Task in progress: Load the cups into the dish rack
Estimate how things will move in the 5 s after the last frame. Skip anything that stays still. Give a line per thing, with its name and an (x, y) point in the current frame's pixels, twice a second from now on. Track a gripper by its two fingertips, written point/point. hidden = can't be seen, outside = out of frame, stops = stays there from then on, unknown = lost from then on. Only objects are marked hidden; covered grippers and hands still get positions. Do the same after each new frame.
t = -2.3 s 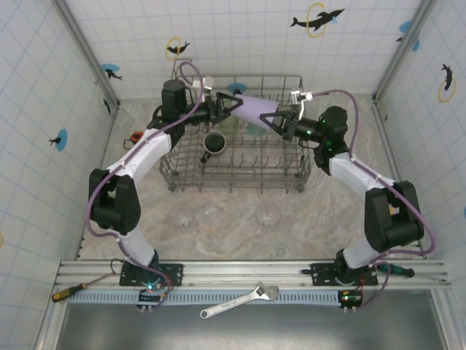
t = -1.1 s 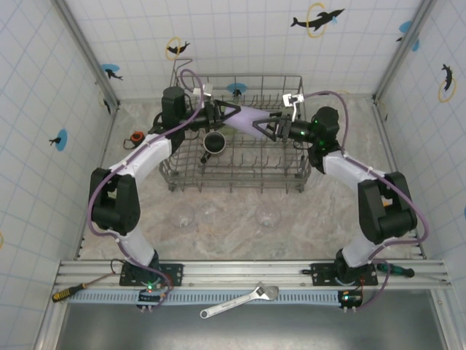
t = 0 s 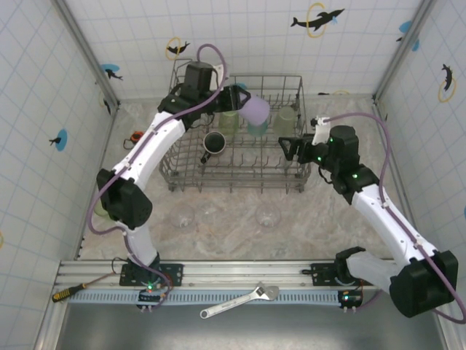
lavender plastic cup: (252, 108) (248, 125) (247, 131) (246, 134) (247, 139) (248, 143) stops
robot's left gripper: (234, 99)/(249, 97) (232, 109)/(248, 111) (237, 116)/(253, 121) (236, 119)/(252, 124) (238, 122)/(254, 127) (239, 128)/(254, 133) (236, 128)/(259, 133) (234, 114)/(259, 117) (205, 105)/(233, 103) (157, 122)/(183, 106) (125, 146)/(147, 124)
robot's right gripper: (280, 139)/(302, 136) (287, 146)/(311, 144) (288, 146)/(312, 144) (289, 146)/(313, 144) (289, 148)/(313, 146) (288, 147)/(312, 145) (287, 148)/(310, 146) (287, 150)/(310, 148) (286, 154)/(310, 151) (287, 157)/(310, 154) (286, 162)/(309, 159)

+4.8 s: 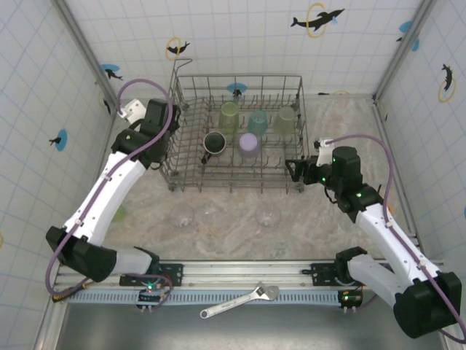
translucent green cup: (109, 207) (109, 207) (109, 207) (109, 207) (109, 207) (109, 207) (109, 207) (110, 203) (112, 194) (115, 177) (120, 161)
robot's left gripper: (138, 137)/(162, 118) (115, 170)/(136, 148) (107, 193)/(128, 170) (105, 207)/(125, 186) (106, 208)/(126, 188) (107, 205)/(125, 187) (112, 203)/(124, 192) (119, 198)/(120, 198) (119, 188)/(120, 187) (123, 172)/(123, 172) (127, 153)/(127, 153)
robot's right gripper: (287, 162)/(310, 158) (281, 161)/(302, 158) (279, 160)/(298, 157) (277, 162)/(296, 158) (269, 168)/(287, 163) (264, 168)/(282, 162) (261, 166)/(280, 161) stops

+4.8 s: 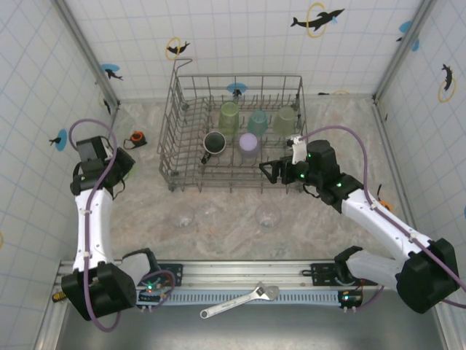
translucent green cup: (117, 168) (124, 151) (131, 135) (147, 121) (175, 106) (221, 110) (249, 115) (263, 116) (270, 117) (275, 119) (280, 123)
robot's left gripper: (127, 160)/(127, 160) (127, 144)/(127, 143) (134, 130)/(135, 130) (138, 116)/(139, 116) (172, 104)/(172, 104) (224, 109)/(224, 109) (249, 113)/(250, 113) (262, 110)/(262, 110) (270, 114)/(270, 114) (271, 115)/(271, 115) (266, 124)/(271, 119)
robot's right gripper: (260, 166)/(280, 161) (259, 168)/(279, 163) (256, 160)/(276, 156) (254, 154)/(273, 154) (262, 139)/(277, 145) (264, 132)/(277, 140) (271, 120)/(278, 129) (275, 112)/(279, 123) (279, 105)/(278, 118) (280, 106)/(280, 115) (281, 112)/(286, 121)

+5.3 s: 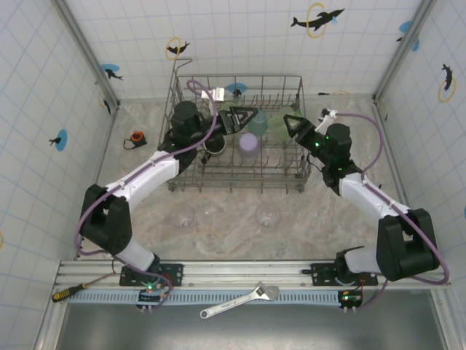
translucent green cup: (282, 125) (285, 128) (287, 132) (286, 137) (284, 141) stops
robot's left gripper: (248, 115)/(258, 112) (228, 123)/(246, 120) (219, 125)/(239, 123) (218, 126)/(238, 125) (217, 127)/(237, 126) (216, 127)/(236, 127) (214, 129)/(235, 128) (208, 131)/(230, 129) (205, 137)/(228, 134) (223, 146)/(247, 144) (245, 179)/(272, 186)
robot's right gripper: (286, 117)/(295, 124) (281, 118)/(298, 121) (278, 124)/(297, 125) (280, 123)/(299, 123) (276, 130)/(295, 130) (275, 135)/(293, 135) (270, 134)/(295, 135) (273, 126)/(299, 128) (281, 130)/(309, 130) (285, 147)/(313, 146) (293, 149)/(321, 149)

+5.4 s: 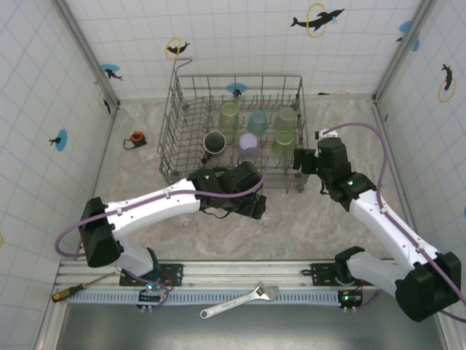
clear plastic cup: (267, 216) (267, 216) (270, 212) (279, 199) (288, 173) (282, 141) (268, 124) (255, 134) (254, 125) stops
robot's left gripper: (239, 203)/(264, 210) (246, 215)/(259, 219) (258, 213)/(259, 213) (274, 195)/(275, 196) (281, 181)/(282, 181) (272, 141)/(273, 141) (256, 121)/(257, 121) (240, 132)/(240, 132) (241, 126)/(242, 126) (239, 119)/(239, 119) (242, 123)/(242, 122)
robot's right gripper: (296, 151)/(323, 153) (296, 151)/(324, 153) (297, 152)/(324, 154) (301, 150)/(329, 153) (302, 151)/(330, 153) (302, 148)/(329, 151) (300, 142)/(325, 146) (294, 131)/(314, 136) (284, 122)/(295, 128) (273, 120)/(278, 126) (265, 121)/(266, 126)

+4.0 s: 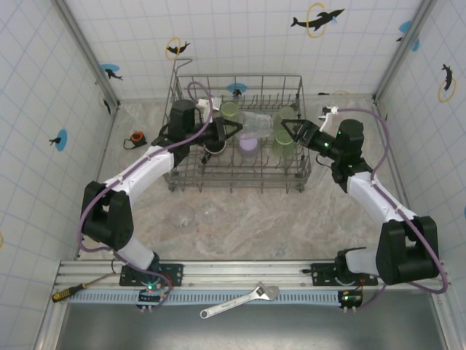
clear plastic cup: (254, 126) (254, 124) (253, 122) (253, 120) (251, 119) (247, 117) (242, 114) (225, 118) (202, 124) (189, 135) (186, 147)
robot's left gripper: (241, 127)/(242, 127) (240, 119)/(240, 119) (242, 123)/(242, 123) (243, 122)/(243, 122) (243, 124)/(243, 123) (233, 124)/(239, 119) (210, 113)/(225, 109) (169, 111)/(193, 106) (136, 121)/(159, 109) (134, 141)/(155, 129) (134, 145)/(154, 131)
robot's right gripper: (283, 121)/(293, 127) (272, 120)/(277, 126) (264, 120)/(265, 126) (261, 115)/(259, 120) (260, 114)/(257, 117) (254, 116)/(256, 119) (252, 107)/(258, 109) (228, 111)/(239, 109) (195, 124)/(209, 116) (180, 139)/(192, 127) (176, 155)/(186, 142)

